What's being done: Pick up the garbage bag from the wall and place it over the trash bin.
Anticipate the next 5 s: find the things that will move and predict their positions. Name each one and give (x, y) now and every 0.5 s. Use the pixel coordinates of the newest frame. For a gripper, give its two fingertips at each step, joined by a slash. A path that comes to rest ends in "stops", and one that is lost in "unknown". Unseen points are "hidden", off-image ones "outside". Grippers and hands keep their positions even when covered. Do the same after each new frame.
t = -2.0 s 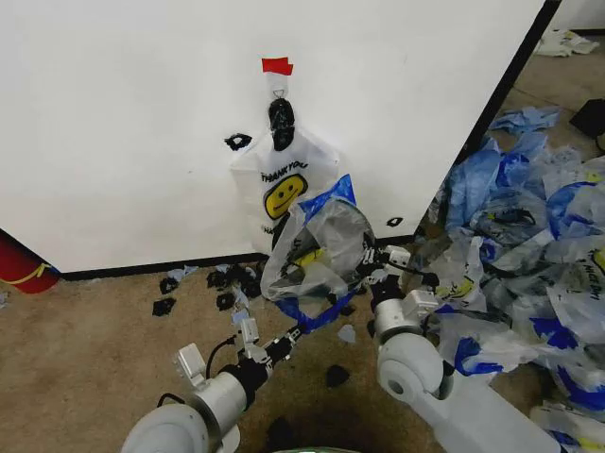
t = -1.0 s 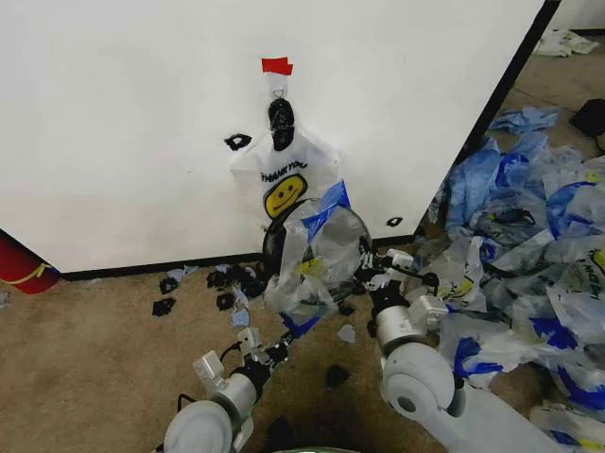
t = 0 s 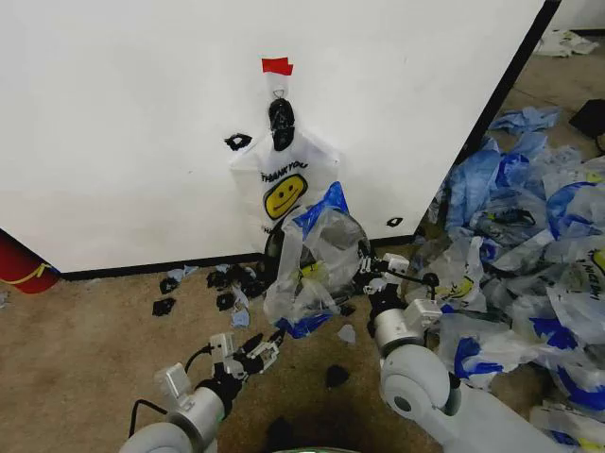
translucent garbage bag with blue handles: (316, 261) (316, 265) (322, 265) (311, 283) (294, 302) (285, 310) (285, 310) (284, 310) (282, 308) (281, 305) (284, 300)
round black mesh trash bin: (318, 259) (314, 265) (322, 265) (313, 280) (296, 296) (288, 302) (288, 302) (288, 302) (286, 300) (285, 297) (286, 291)
robot's left gripper: (261, 335)/(283, 328) (240, 302)/(275, 303) (237, 319)/(271, 319) (231, 266)/(268, 271) (244, 277)/(280, 285) (239, 277)/(274, 285) (245, 280)/(268, 284) (252, 281)/(255, 282) (243, 273)/(243, 273) (231, 271)/(231, 271) (237, 279)/(239, 279)
robot's right gripper: (364, 240)/(364, 240) (359, 249)/(359, 249) (368, 244)/(368, 244) (355, 261)/(354, 261) (331, 273)/(331, 273) (325, 276)/(325, 276) (326, 275)/(325, 275) (327, 274)/(326, 274) (329, 275)/(328, 275) (332, 268)/(331, 268) (332, 259)/(332, 259)

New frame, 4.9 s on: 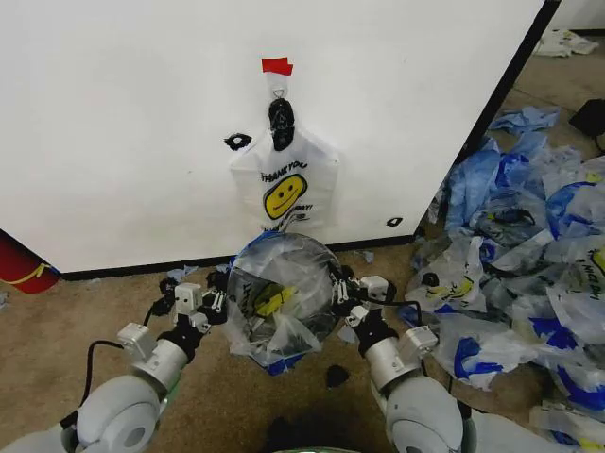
translucent garbage bag with blue handles: (284, 300) (285, 299) (283, 299) (282, 298) (282, 295) (294, 284) (320, 259) (326, 240) (320, 234) (313, 240) (310, 242)
round black mesh trash bin: (285, 292) (286, 289) (286, 289) (285, 288) (284, 285) (295, 275) (321, 253) (327, 234) (321, 228) (314, 235) (312, 237)
robot's left gripper: (236, 276)/(236, 276) (242, 286)/(248, 286) (236, 277)/(242, 278) (232, 277)/(232, 277) (229, 281)/(229, 281) (205, 272)/(213, 273) (213, 254)/(241, 252) (259, 289)/(290, 286) (266, 308)/(295, 305) (268, 303)/(295, 299) (272, 302)/(289, 300)
robot's right gripper: (333, 260)/(333, 260) (330, 255)/(330, 255) (331, 257)/(331, 257) (331, 255)/(330, 255) (332, 251)/(331, 251) (339, 246)/(338, 246) (372, 222)/(371, 222) (379, 210)/(379, 210) (376, 204)/(376, 204) (369, 210)/(369, 210) (367, 212)/(366, 212)

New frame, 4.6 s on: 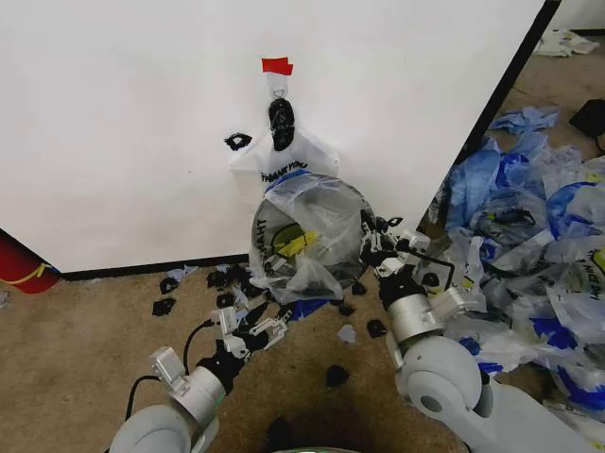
translucent garbage bag with blue handles: (311, 242) (310, 242) (309, 243) (311, 243) (315, 245) (307, 250) (305, 251) stops
round black mesh trash bin: (313, 236) (312, 237) (311, 238) (313, 238) (317, 240) (309, 245) (306, 248) stops
robot's left gripper: (268, 303)/(295, 299) (274, 303)/(287, 301) (281, 313)/(281, 313) (279, 317)/(279, 317) (276, 312)/(290, 311) (264, 308)/(292, 307) (269, 303)/(282, 302) (274, 302)/(275, 302) (274, 312)/(274, 312) (275, 321)/(276, 321) (273, 328)/(273, 328)
robot's right gripper: (368, 211)/(367, 210) (366, 212)/(366, 212) (366, 213)/(366, 213) (368, 214)/(368, 213) (371, 215)/(371, 214) (362, 220)/(361, 220) (359, 222)/(359, 222) (360, 223)/(359, 223) (360, 221)/(360, 221) (357, 222)/(356, 222) (350, 225)/(349, 225)

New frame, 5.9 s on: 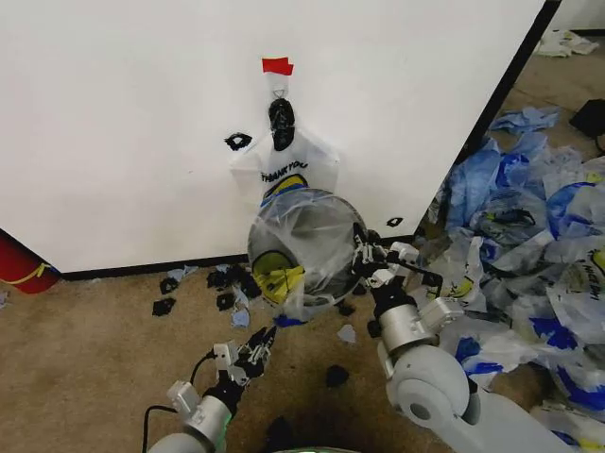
translucent garbage bag with blue handles: (306, 255) (308, 258) (310, 261) (311, 265) (304, 272) (297, 279) (291, 285) (292, 290) (294, 291) (295, 294) (295, 298)
round black mesh trash bin: (307, 249) (309, 253) (311, 256) (312, 260) (306, 267) (300, 275) (296, 281) (297, 284) (300, 287) (300, 290) (300, 294)
robot's left gripper: (267, 330)/(276, 329) (237, 331)/(265, 327) (175, 268)/(209, 259) (229, 246)/(240, 243) (262, 266)/(262, 266) (285, 284)/(285, 284) (310, 282)/(310, 282) (304, 276)/(304, 276) (317, 285)/(318, 285) (327, 281)/(327, 281) (334, 278)/(334, 278)
robot's right gripper: (359, 224)/(359, 224) (365, 226)/(364, 226) (369, 231)/(368, 231) (360, 234)/(360, 234) (343, 244)/(343, 244) (334, 246)/(334, 246) (324, 240)/(324, 240) (326, 244)/(325, 244) (328, 245)/(327, 245) (325, 248)/(325, 248) (326, 254)/(326, 254)

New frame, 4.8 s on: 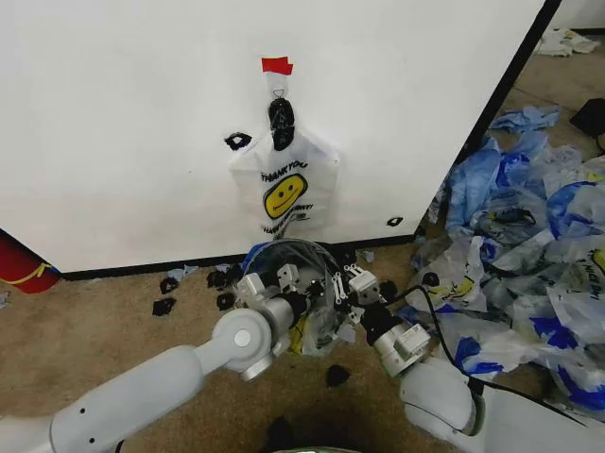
translucent garbage bag with blue handles: (295, 296) (295, 298) (295, 298) (296, 296) (299, 284) (299, 280) (297, 287) (296, 292) (300, 290) (304, 286) (310, 281)
round black mesh trash bin: (300, 292) (301, 294) (302, 294) (302, 293) (305, 283) (304, 277) (303, 284) (302, 288) (305, 286) (309, 284) (314, 280)
robot's left gripper: (331, 280)/(331, 280) (339, 274)/(339, 274) (344, 260)/(344, 260) (341, 262)/(341, 262) (341, 273)/(342, 273) (346, 275)/(346, 275) (333, 258)/(333, 258) (333, 250)/(333, 250) (338, 248)/(339, 248) (335, 256)/(336, 256) (331, 264)/(331, 264)
robot's right gripper: (326, 251)/(326, 251) (328, 254)/(328, 255) (328, 256)/(328, 256) (330, 255)/(330, 255) (334, 241)/(334, 242) (336, 237)/(335, 237) (331, 245)/(331, 246) (329, 253)/(329, 253) (330, 255)/(330, 255) (338, 248)/(337, 248) (348, 242)/(347, 242)

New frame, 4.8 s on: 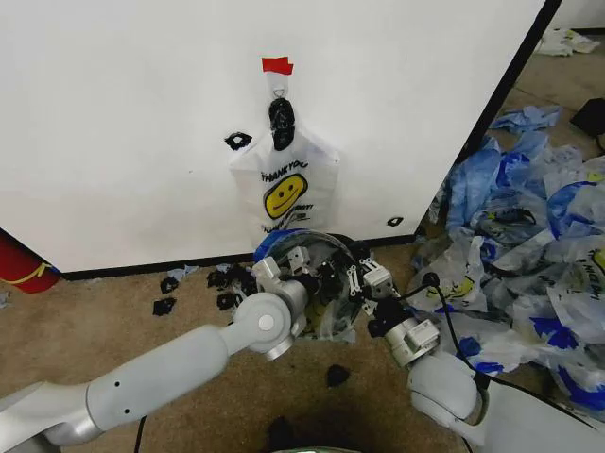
translucent garbage bag with blue handles: (307, 284) (314, 277) (306, 281) (287, 298) (285, 311) stops
round black mesh trash bin: (312, 282) (317, 277) (307, 280) (290, 294) (288, 305) stops
robot's left gripper: (337, 260)/(337, 260) (319, 267)/(319, 267) (287, 251)/(288, 251) (265, 246)/(265, 246) (265, 253)/(265, 253) (265, 261)/(265, 261) (265, 266)/(265, 266) (263, 270)/(263, 269) (263, 270)/(263, 269) (258, 256)/(263, 255) (191, 225)/(217, 220)
robot's right gripper: (343, 244)/(343, 245) (354, 242)/(353, 242) (348, 250)/(348, 250) (330, 268)/(329, 268) (329, 283)/(329, 283) (329, 290)/(329, 290) (330, 293)/(330, 293) (338, 293)/(324, 291) (338, 274)/(319, 274) (412, 186)/(387, 190) (538, 181)/(495, 179)

